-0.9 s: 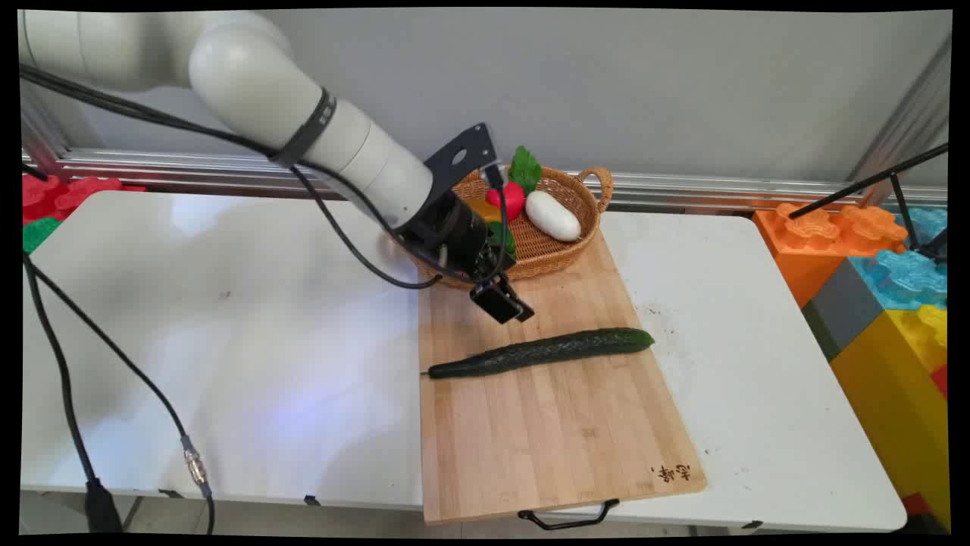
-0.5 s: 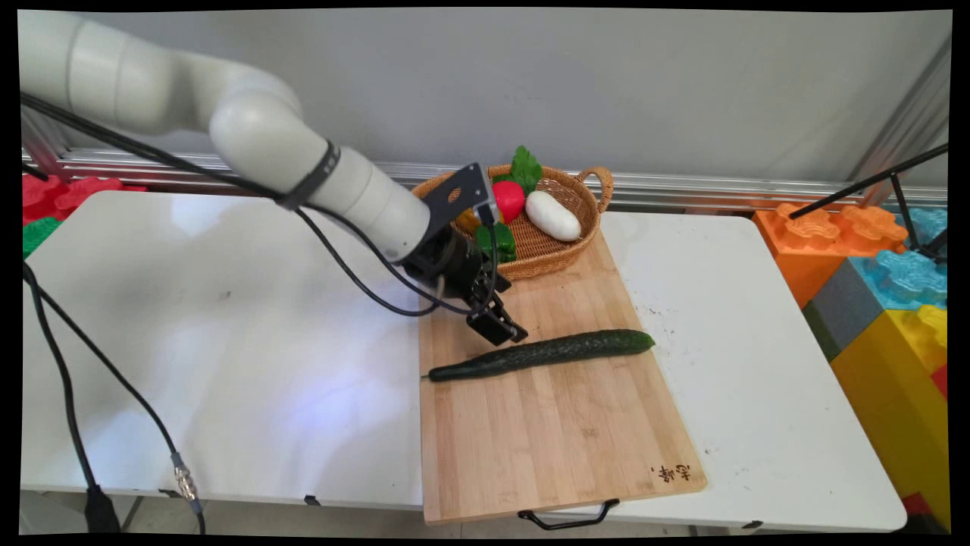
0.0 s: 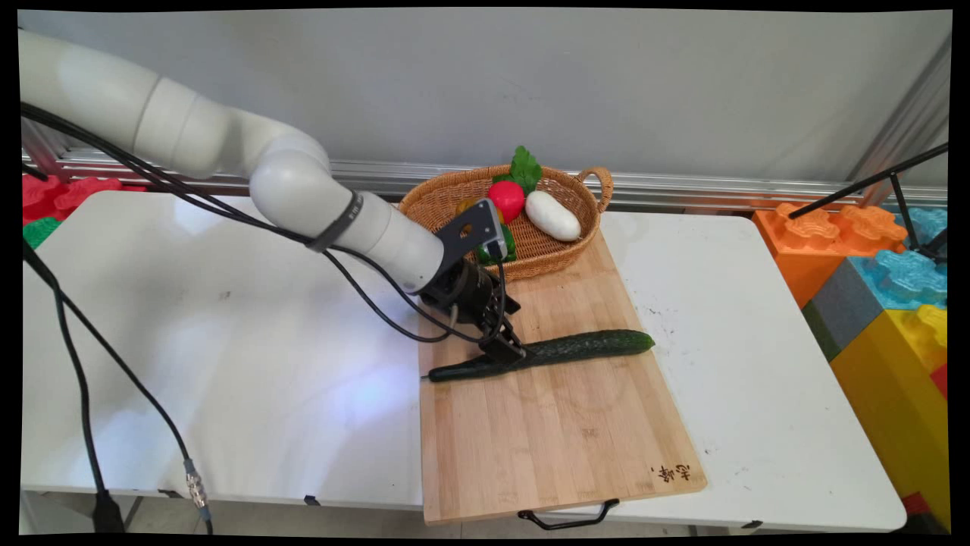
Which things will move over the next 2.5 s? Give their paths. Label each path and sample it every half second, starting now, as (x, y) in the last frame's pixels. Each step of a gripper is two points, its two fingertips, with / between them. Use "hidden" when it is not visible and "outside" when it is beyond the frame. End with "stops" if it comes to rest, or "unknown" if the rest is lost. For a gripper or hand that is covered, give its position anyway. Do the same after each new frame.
long green cucumber: (541, 352) (540, 351) (540, 351) (549, 336) (576, 255) (572, 195)
black robot gripper: (520, 359)/(517, 309) (525, 361)/(522, 324) (531, 363)/(528, 339) (540, 350)/(536, 328) (563, 267)/(560, 246) (558, 205)/(555, 184)

